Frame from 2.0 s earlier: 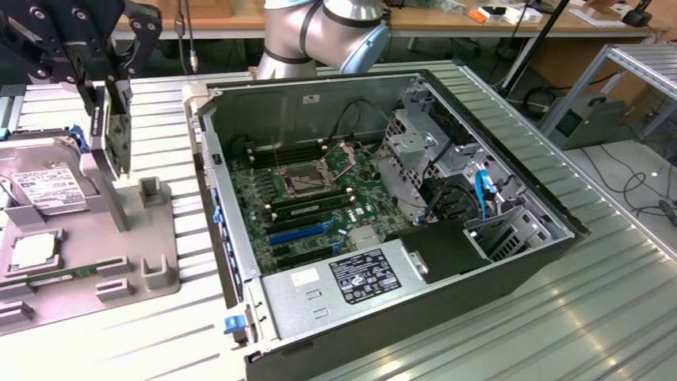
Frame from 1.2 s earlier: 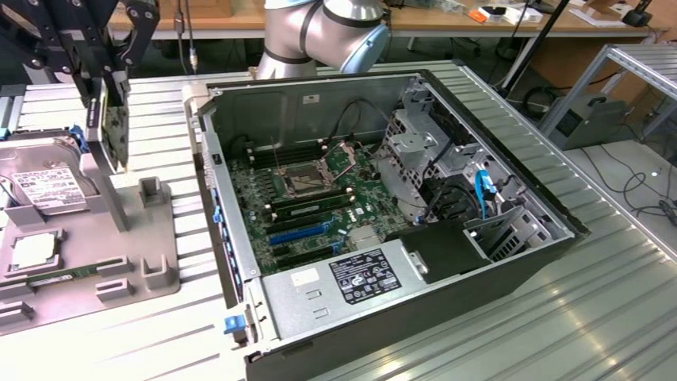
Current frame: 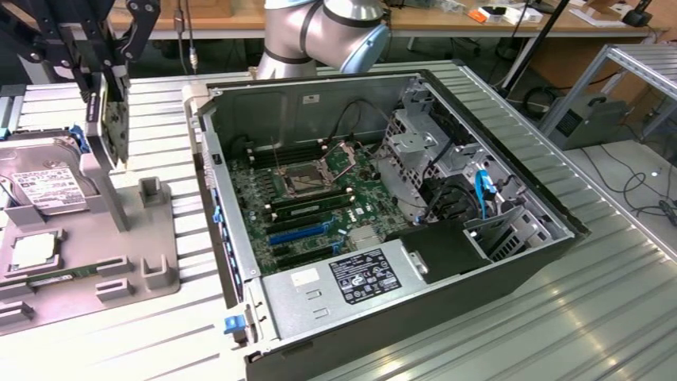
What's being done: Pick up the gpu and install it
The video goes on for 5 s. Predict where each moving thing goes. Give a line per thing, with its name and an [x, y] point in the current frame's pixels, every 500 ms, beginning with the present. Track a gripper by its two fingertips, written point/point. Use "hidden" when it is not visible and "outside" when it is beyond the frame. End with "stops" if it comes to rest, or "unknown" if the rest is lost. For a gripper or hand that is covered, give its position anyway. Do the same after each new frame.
graphics card: [106, 114] [118, 112] [129, 111] [141, 110] [152, 109] [163, 108] [175, 107] [188, 106] [201, 104] [215, 103] [231, 101]
gripper: [117, 95]/[96, 96] [128, 95]/[107, 96] [143, 94]/[124, 95] [157, 93]/[137, 94] [167, 92]/[148, 93] [174, 91]/[155, 92] [185, 91]/[166, 92] [197, 90]/[179, 91] [212, 89]/[195, 90] [223, 88]/[206, 89] [237, 87]/[220, 88]

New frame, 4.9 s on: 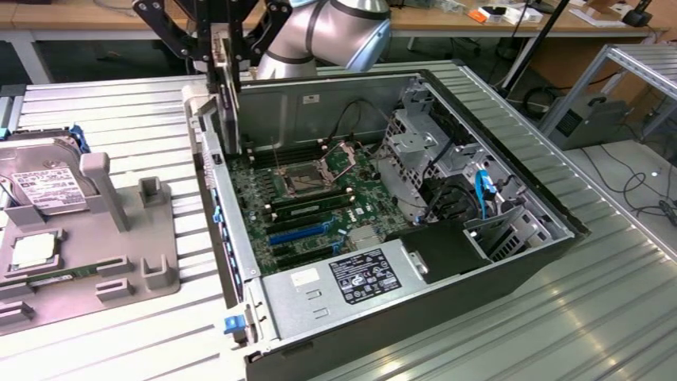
graphics card: [228, 102] [239, 101] [250, 100] [260, 98] [272, 97] [283, 97] [294, 96] [306, 95] [317, 95] [326, 94] [330, 96]
gripper: [234, 87]/[217, 88] [244, 86]/[228, 87] [254, 85]/[238, 86] [266, 84]/[250, 85] [274, 84]/[258, 84] [286, 83]/[270, 84] [298, 82]/[283, 83] [310, 82]/[296, 83] [322, 83]/[308, 83] [331, 84]/[317, 85] [336, 86]/[322, 87]

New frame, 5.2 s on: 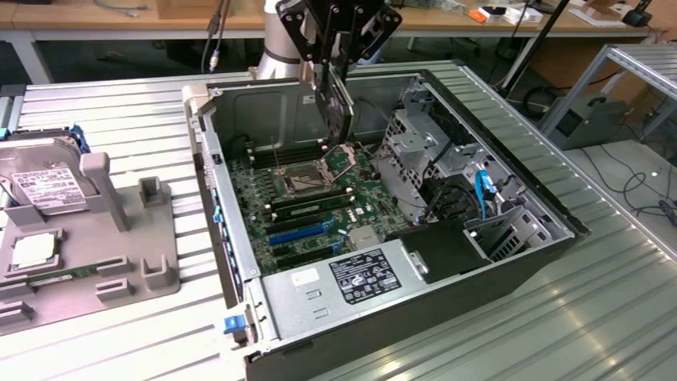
graphics card: [332, 97] [336, 100] [341, 103] [346, 106] [348, 108] [349, 111] [349, 113] [351, 115] [352, 117] stops
gripper: [337, 87]/[324, 87] [341, 90]/[328, 91] [345, 92]/[332, 93] [351, 93]/[338, 94] [352, 96]/[340, 97] [353, 98]/[340, 99] [353, 100]/[341, 101] [354, 102]/[342, 103] [355, 104]/[343, 105] stops

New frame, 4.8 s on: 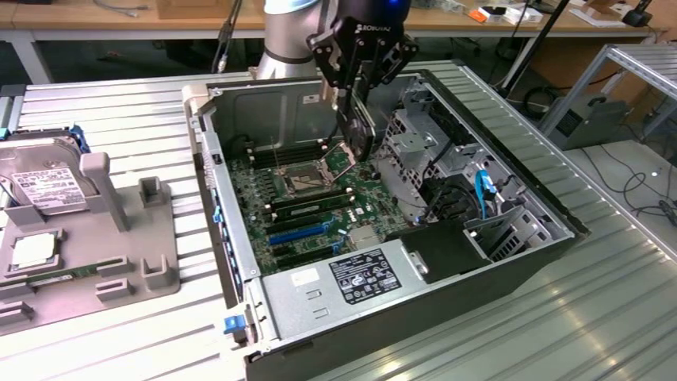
graphics card: [353, 121] [355, 122] [355, 124] [355, 126] [355, 128] [355, 131] [355, 134] [354, 136] stops
gripper: [357, 108]/[345, 109] [359, 109]/[347, 110] [359, 111]/[347, 112] [359, 113]/[347, 114] [359, 115]/[347, 116] [358, 118]/[346, 119] [357, 121]/[346, 122] [357, 123]/[345, 124] stops

